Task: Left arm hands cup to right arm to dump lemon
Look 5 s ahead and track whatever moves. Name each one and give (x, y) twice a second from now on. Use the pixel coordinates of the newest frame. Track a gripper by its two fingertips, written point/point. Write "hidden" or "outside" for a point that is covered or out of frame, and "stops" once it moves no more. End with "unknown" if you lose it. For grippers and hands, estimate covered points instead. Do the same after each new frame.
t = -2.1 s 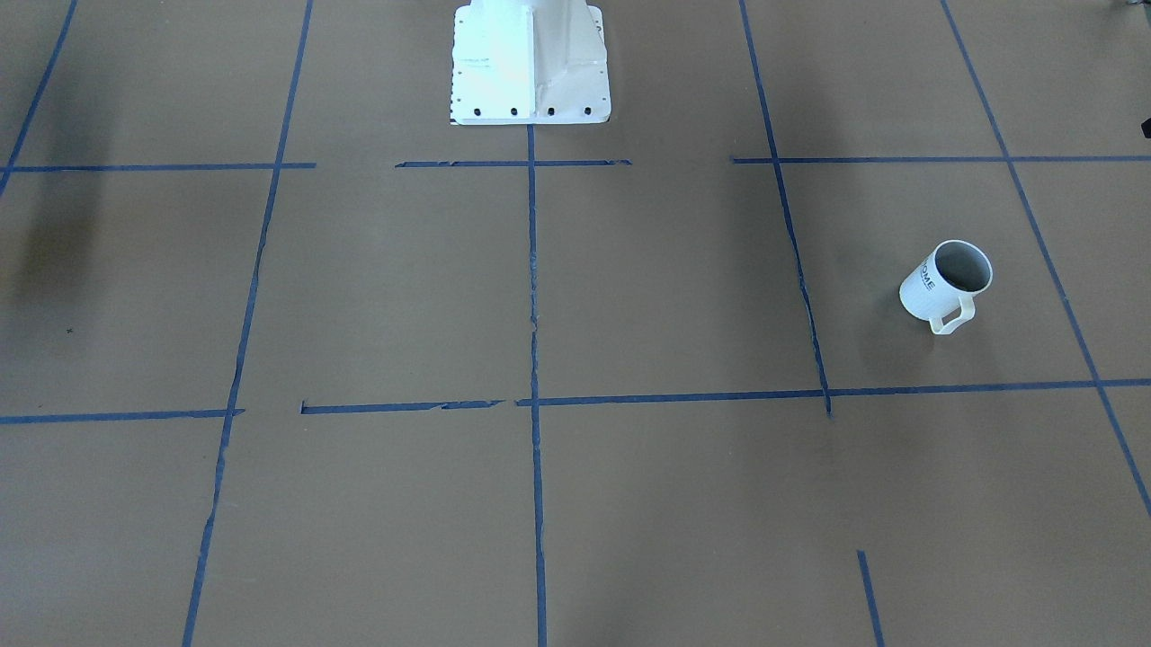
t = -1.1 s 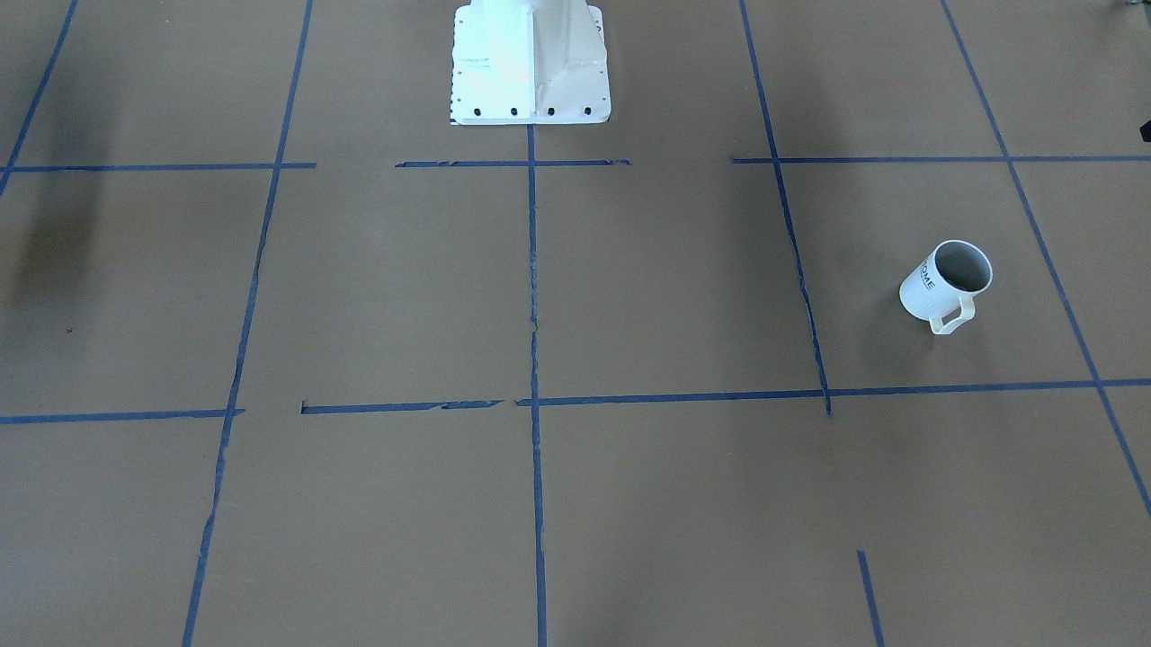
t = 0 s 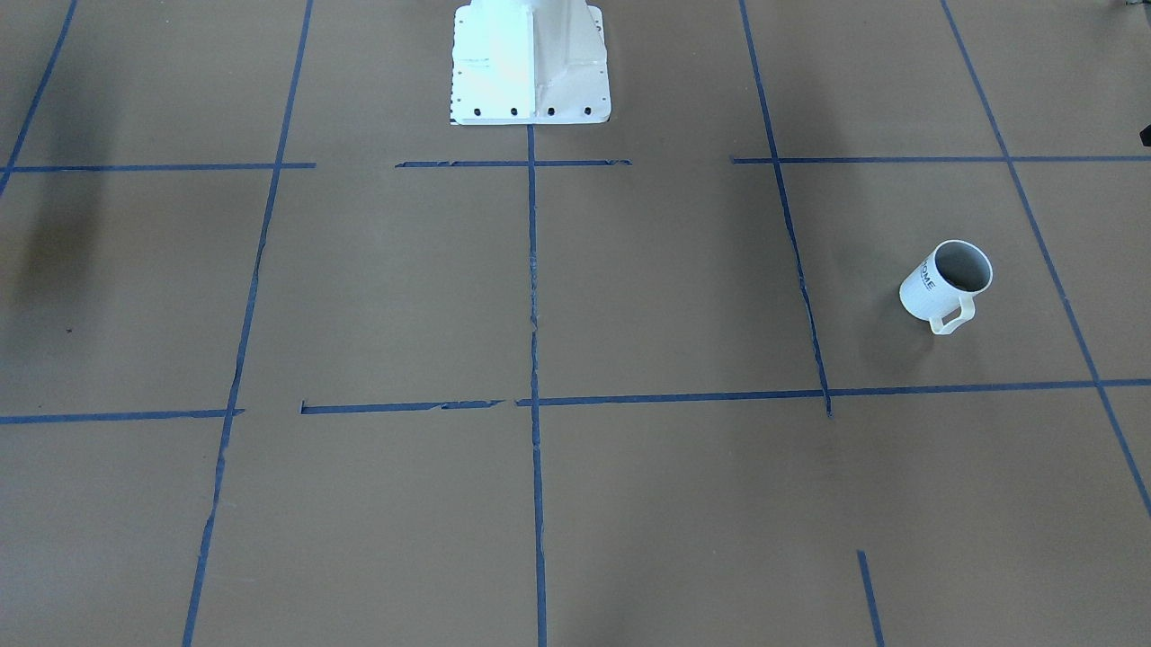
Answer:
white mug: (946, 286) (946, 286) (946, 286) (946, 286) (946, 286) (929, 288) (869, 297) (798, 297) (710, 288) (631, 286) (570, 282)
robot's left gripper: outside/(1142, 145) (1147, 181)/(1083, 175) (1071, 236)/(1009, 234) (1042, 263)/(981, 262) (1012, 269)/(954, 266) (983, 275)/(960, 274) (941, 290)/(938, 290) (828, 290)/(825, 291) (710, 275)/(707, 275) (652, 277)/(649, 278) (609, 267)/(605, 268)
robot's right gripper: outside outside outside outside outside outside outside outside (122, 273)/(25, 301) (305, 244)/(216, 272) (446, 217)/(364, 243)

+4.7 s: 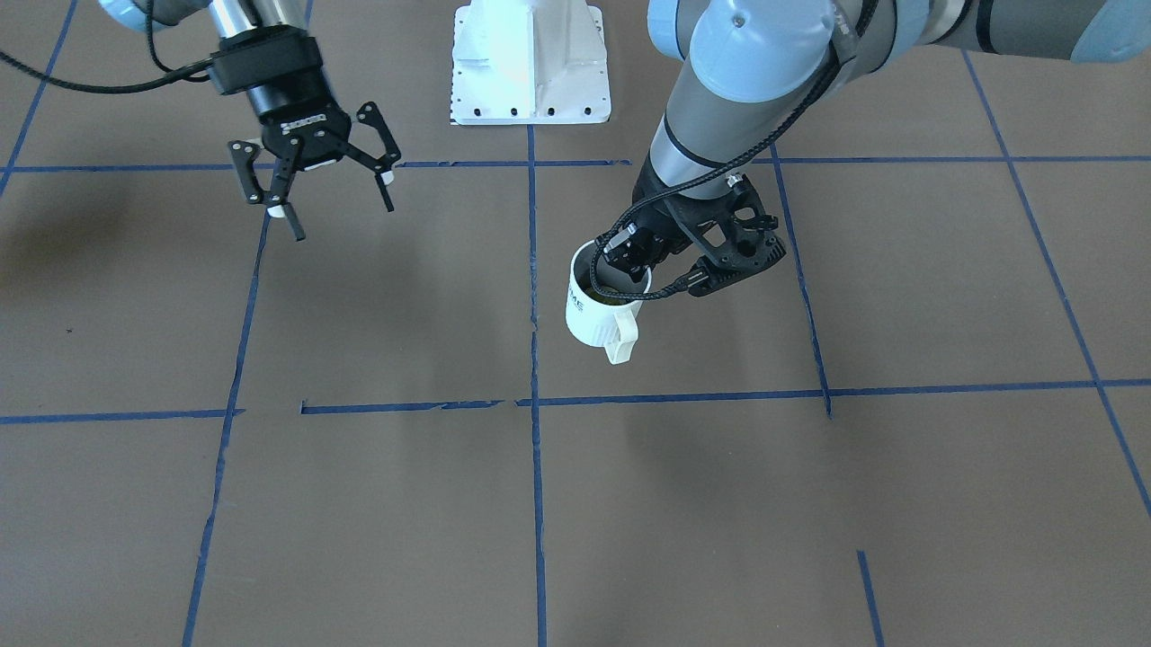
white mug: (606, 298) (544, 271) (501, 250) (475, 233) (468, 219) (463, 210) (459, 200) (423, 202) (384, 204) (288, 215) (167, 229)
yellow-green lemon: hidden (538, 270) (501, 252) (475, 234) (468, 221) (463, 213) (459, 204) (424, 207) (386, 211) hidden hidden
robot's left gripper: (637, 282)/(634, 283) (576, 252)/(573, 253) (518, 235)/(515, 237) (500, 214)/(496, 215) (491, 200)/(488, 201) (485, 186)/(481, 188) (482, 182)/(479, 183) (495, 164)/(463, 174) (548, 144)/(466, 164) (583, 153)/(506, 176) (593, 162)/(518, 186)
robot's right gripper: (378, 225)/(292, 253) (471, 216)/(391, 241) (487, 202)/(408, 224) (492, 202)/(413, 224) (492, 201)/(414, 224) (490, 203)/(412, 225) (488, 206)/(418, 226) (489, 206)/(422, 226) (453, 217)/(386, 233) (268, 229)/(187, 235) (137, 245)/(62, 247)

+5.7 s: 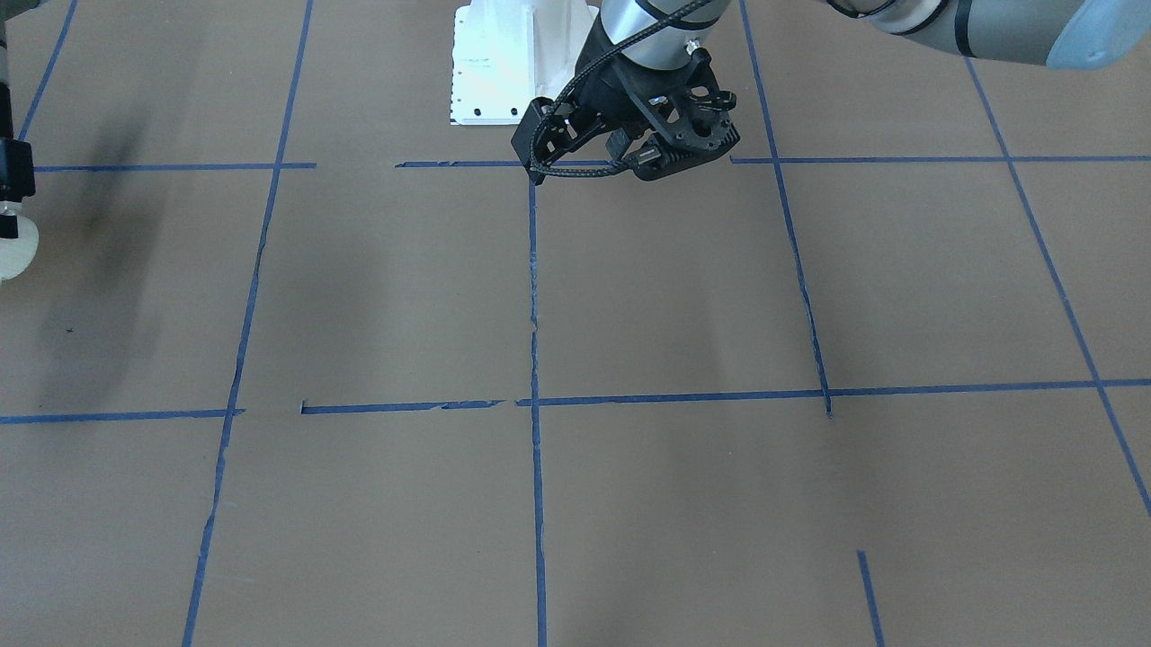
robot's left gripper: (605, 161)/(531, 184) (607, 159)/(533, 182) (607, 157)/(533, 178) (612, 162)/(538, 184) (613, 163)/(540, 185) (616, 172)/(543, 194) (626, 166)/(552, 184) stops

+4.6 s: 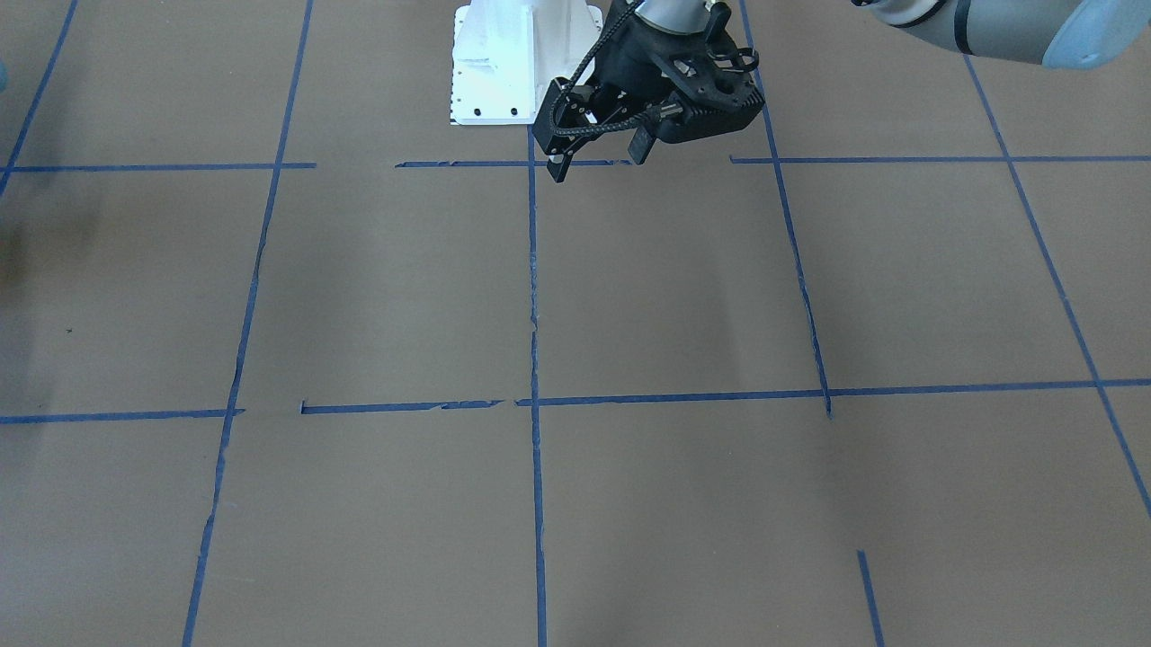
white mug: hidden hidden (85, 367) (241, 351) (350, 332) (388, 310) (421, 289) (433, 276) (445, 263) (451, 254) (451, 251)
robot's left gripper: (629, 166)/(554, 183) (627, 174)/(550, 191) (601, 185)/(520, 199) (579, 211)/(493, 225) (575, 225)/(488, 240) (559, 244)/(472, 263) (540, 239)/(456, 258) (523, 230)/(441, 247) (513, 227)/(437, 241) (507, 234)/(441, 245) (484, 240)/(464, 243)
robot's right gripper: outside outside (109, 382)/(57, 405) (308, 375)/(239, 393) (401, 344)/(328, 358) (440, 322)/(368, 334) (455, 302)/(386, 313) (470, 287)/(401, 298) (476, 276)/(408, 287) (482, 261)/(414, 273) (482, 260)/(414, 271)

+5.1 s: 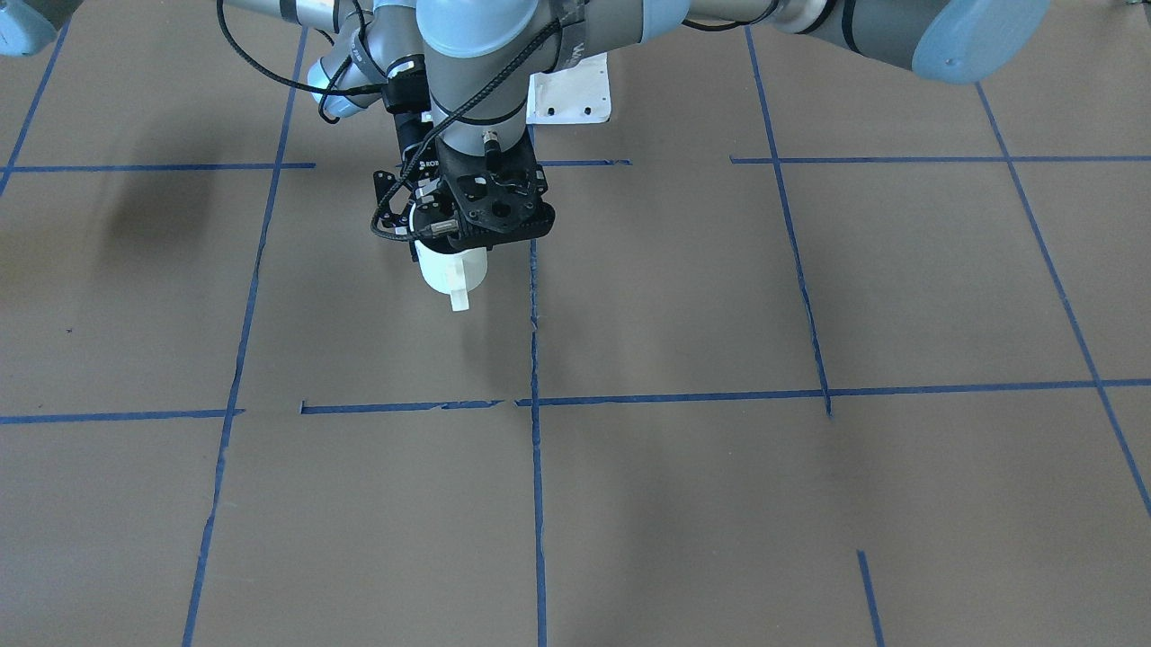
white mug: (451, 250) (448, 245) (444, 239) (465, 234) (569, 227) (672, 234) (775, 241) (876, 249) (941, 259) (954, 267) (962, 274)
robot's left gripper: (477, 241)/(471, 242) (474, 237)/(469, 237) (472, 231)/(467, 231) (487, 222)/(482, 223) (596, 216)/(591, 217) (650, 231)/(646, 232) (770, 234)/(766, 234) (919, 243)/(914, 243) (980, 250)/(976, 250) (988, 263)/(984, 263) (993, 265)/(990, 266)
robot's right gripper: (482, 259)/(414, 271) (488, 251)/(413, 264) (485, 258)/(413, 269) (485, 263)/(414, 273) (477, 279)/(404, 291) (398, 317)/(318, 334) (210, 330)/(119, 354) outside outside outside outside

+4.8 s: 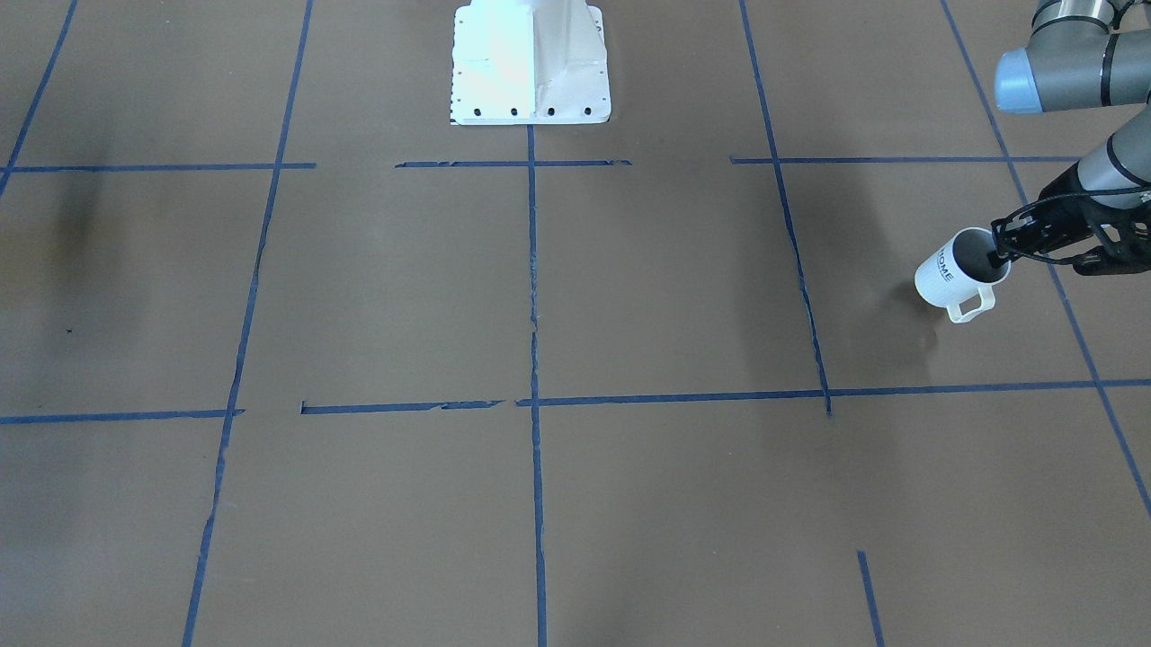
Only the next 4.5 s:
robot's left gripper: (993, 265)/(990, 265) (994, 266)/(988, 266) (1019, 260)/(974, 260) (1131, 239)/(1064, 231) outside/(1144, 205) outside/(1147, 190) outside/(1144, 175) outside/(1141, 165) stops

